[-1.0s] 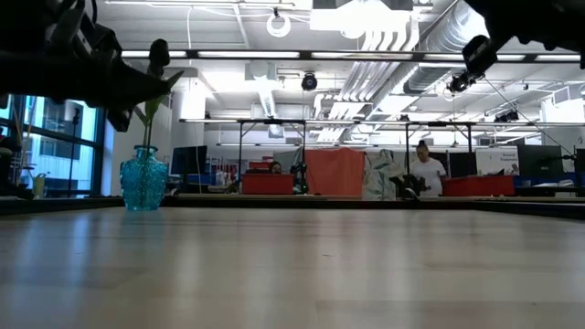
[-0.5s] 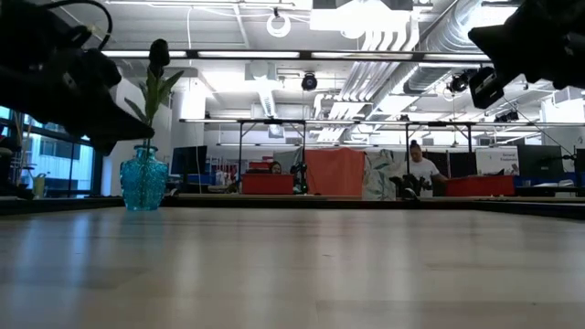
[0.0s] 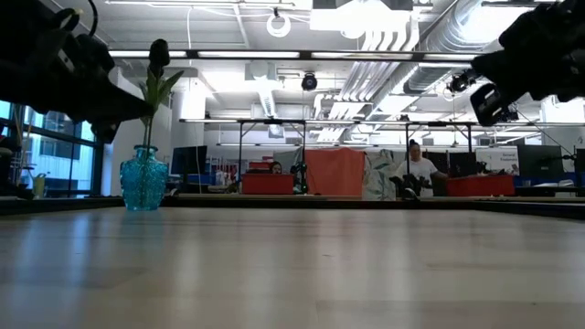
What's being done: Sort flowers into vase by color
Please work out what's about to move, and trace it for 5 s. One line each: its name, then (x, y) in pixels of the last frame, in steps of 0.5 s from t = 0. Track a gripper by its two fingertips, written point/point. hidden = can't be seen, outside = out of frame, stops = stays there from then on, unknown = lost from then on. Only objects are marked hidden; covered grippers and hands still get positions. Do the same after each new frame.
robot's left gripper: (154, 113)/(154, 112) (150, 66)/(150, 66) (150, 66)/(150, 66) (150, 66)/(150, 66) (153, 71)/(153, 71) (131, 65)/(131, 65) (126, 62)/(126, 62) stops
robot's right gripper: (474, 61)/(474, 61) (481, 92)/(481, 92) (487, 47)/(487, 47) (487, 51)/(487, 51) stops

